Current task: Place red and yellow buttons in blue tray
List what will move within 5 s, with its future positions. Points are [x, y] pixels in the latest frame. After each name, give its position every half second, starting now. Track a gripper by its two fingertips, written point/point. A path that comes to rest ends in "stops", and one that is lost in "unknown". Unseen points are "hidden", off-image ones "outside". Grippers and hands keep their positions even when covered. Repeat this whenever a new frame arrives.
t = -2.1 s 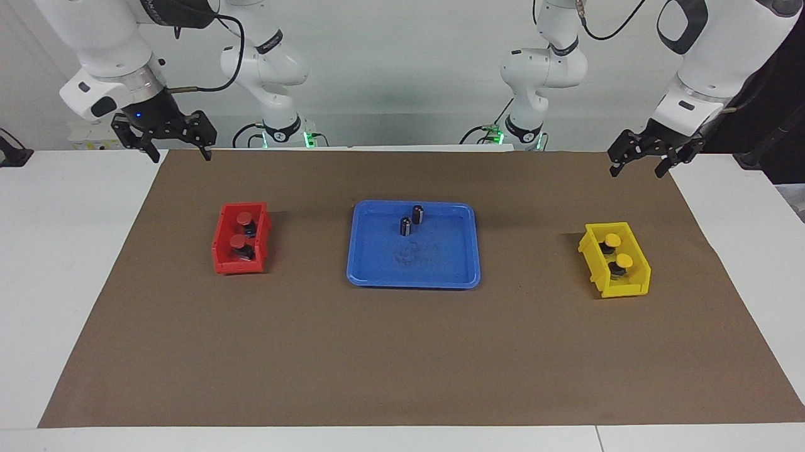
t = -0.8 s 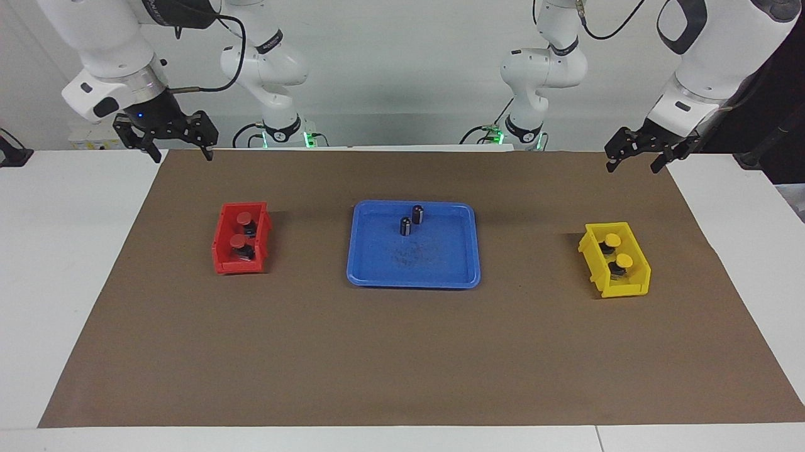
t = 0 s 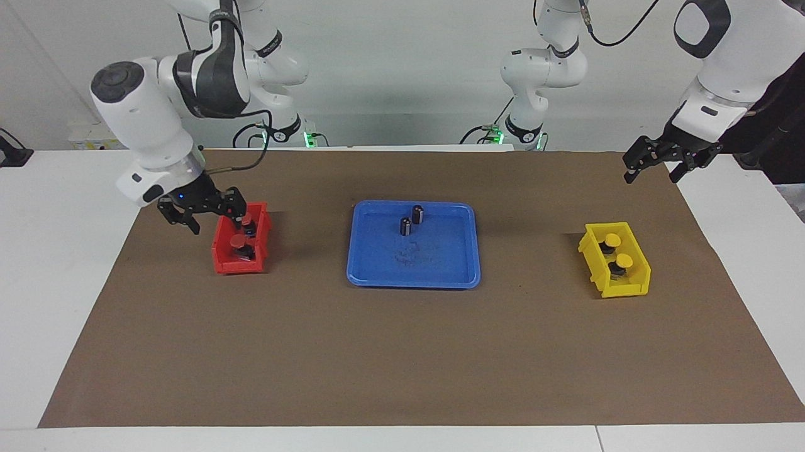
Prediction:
red push button: [241, 247] [241, 247] [241, 247] [241, 247] [241, 247] [241, 246] [234, 240] [246, 237] [260, 239] [295, 246] [361, 254]
yellow push button: [620, 266] [620, 266] [620, 266] [620, 266] [624, 267] [628, 267] [591, 261] [518, 251] [492, 247] stops
robot's left gripper: [631, 180]/[673, 179] [644, 196]/[686, 195] [644, 244]/[674, 242] [628, 263]/[653, 262] [616, 265]/[640, 264] [626, 267]/[641, 265] [605, 255]/[622, 253] [505, 252]/[520, 249] [477, 244]/[492, 241] [491, 248]/[506, 245] [492, 248]/[507, 245]
robot's right gripper: [198, 230]/[237, 226] [219, 252]/[248, 249] [223, 250]/[249, 248] [227, 248]/[252, 246] [228, 246]/[252, 244] [229, 245]/[249, 243] [227, 240]/[242, 238] [226, 229]/[245, 227] [252, 233]/[270, 232] [279, 243]/[298, 243] [365, 250]/[382, 250]

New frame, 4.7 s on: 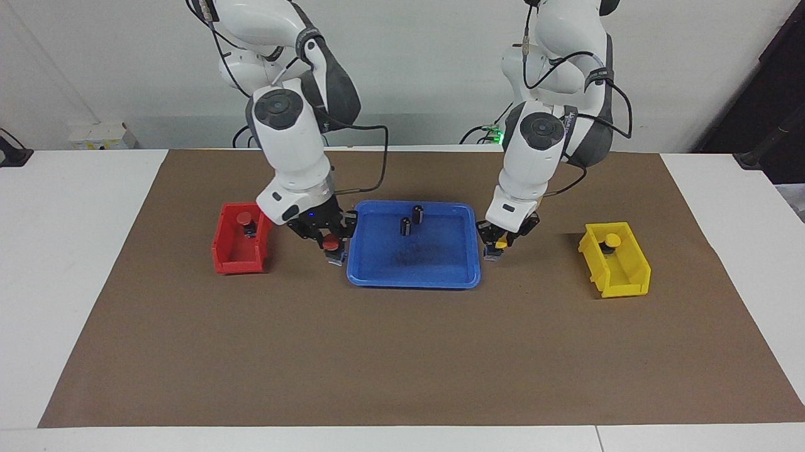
red push button: [333, 251] [384, 257] [403, 259] stops
red push button: [247, 225] [247, 225] [247, 225] [247, 225] [247, 225] [247, 225] [247, 225] [247, 225] [244, 222] [275, 224] [354, 242]
yellow push button: [496, 249] [496, 249] [496, 249] [464, 243] [442, 249] [440, 256] stops
robot's left gripper: [492, 248]/[507, 245] [492, 248]/[507, 245] [492, 248]/[507, 245] [467, 243]/[483, 241] [433, 249]/[448, 248] [434, 254]/[451, 253] [464, 223]/[502, 218] [619, 186]/[660, 187] [647, 175]/[690, 177] stops
robot's right gripper: [320, 246]/[337, 246] [386, 256]/[402, 255] [389, 255]/[411, 255] [270, 235]/[307, 236] [225, 223]/[255, 221] [227, 224]/[253, 221] [230, 225]/[254, 223] [234, 223]/[255, 220] [238, 221]/[253, 219] [254, 219]/[271, 217] [361, 238]/[376, 238]

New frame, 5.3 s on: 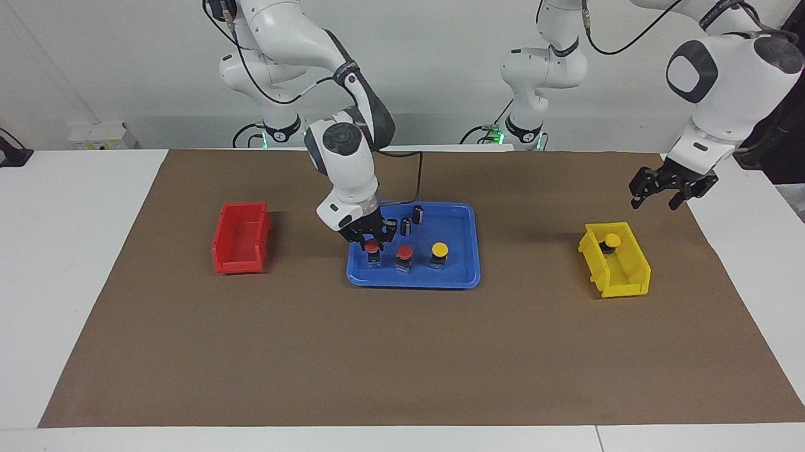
yellow push button: [609, 245] [609, 245] [609, 245] [614, 241] [585, 233] [491, 235] [465, 245] [464, 253] stops
robot's left gripper: [637, 205]/[674, 206] [612, 238]/[636, 238] [602, 241]/[623, 241] [605, 244]/[620, 244] [590, 224]/[607, 224] [470, 232]/[486, 232] [458, 246]/[473, 246] [455, 250]/[478, 249] [504, 227]/[542, 226] [614, 185]/[654, 186] [620, 176]/[661, 178]
robot's right gripper: [365, 249]/[381, 249] [356, 247]/[383, 248] [274, 213]/[312, 220] [182, 164]/[225, 168] [153, 164]/[196, 168] [156, 164]/[200, 168] [155, 164]/[199, 168] [155, 164]/[199, 168] [155, 164]/[199, 168] [158, 164]/[202, 168] [161, 163]/[206, 166]

